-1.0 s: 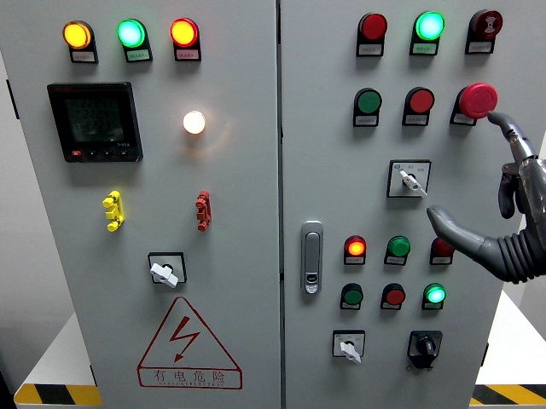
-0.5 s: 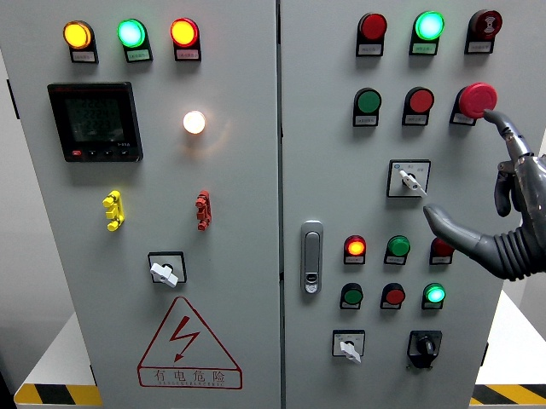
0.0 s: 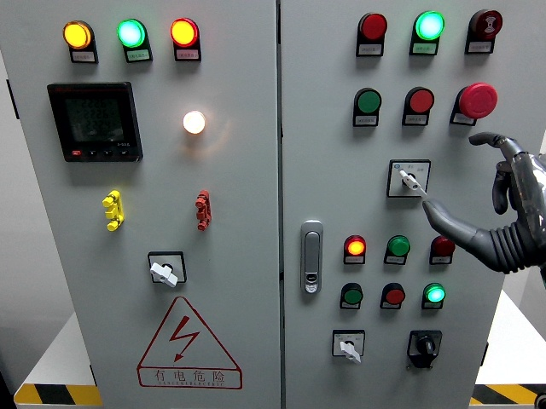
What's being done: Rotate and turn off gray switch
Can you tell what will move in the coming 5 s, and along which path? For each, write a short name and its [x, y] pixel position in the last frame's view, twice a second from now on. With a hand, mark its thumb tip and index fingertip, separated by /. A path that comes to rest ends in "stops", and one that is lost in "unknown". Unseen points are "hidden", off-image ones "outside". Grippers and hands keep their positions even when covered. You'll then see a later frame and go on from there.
robot hand: [425, 202]/[471, 141] [423, 199]/[463, 179] [412, 191]/[452, 187] [399, 197]/[437, 189] [389, 198]/[427, 189] [384, 197]/[422, 189] [388, 192]/[421, 190] [395, 182]/[418, 191] [400, 180]/[420, 191] [406, 177]/[423, 194] [425, 173]/[431, 186]

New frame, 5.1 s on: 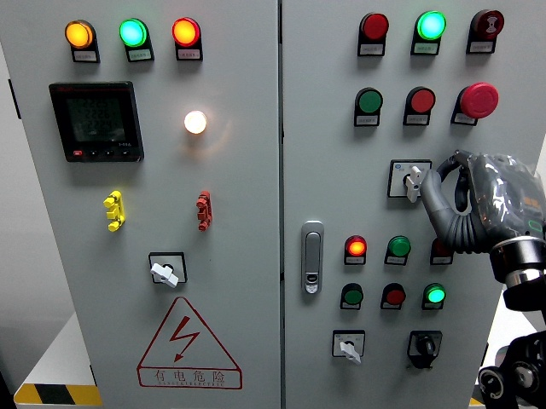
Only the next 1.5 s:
robot hand: [431, 172]/[433, 183] [436, 186]/[445, 180] [425, 221]/[460, 164] [431, 250]/[492, 146]

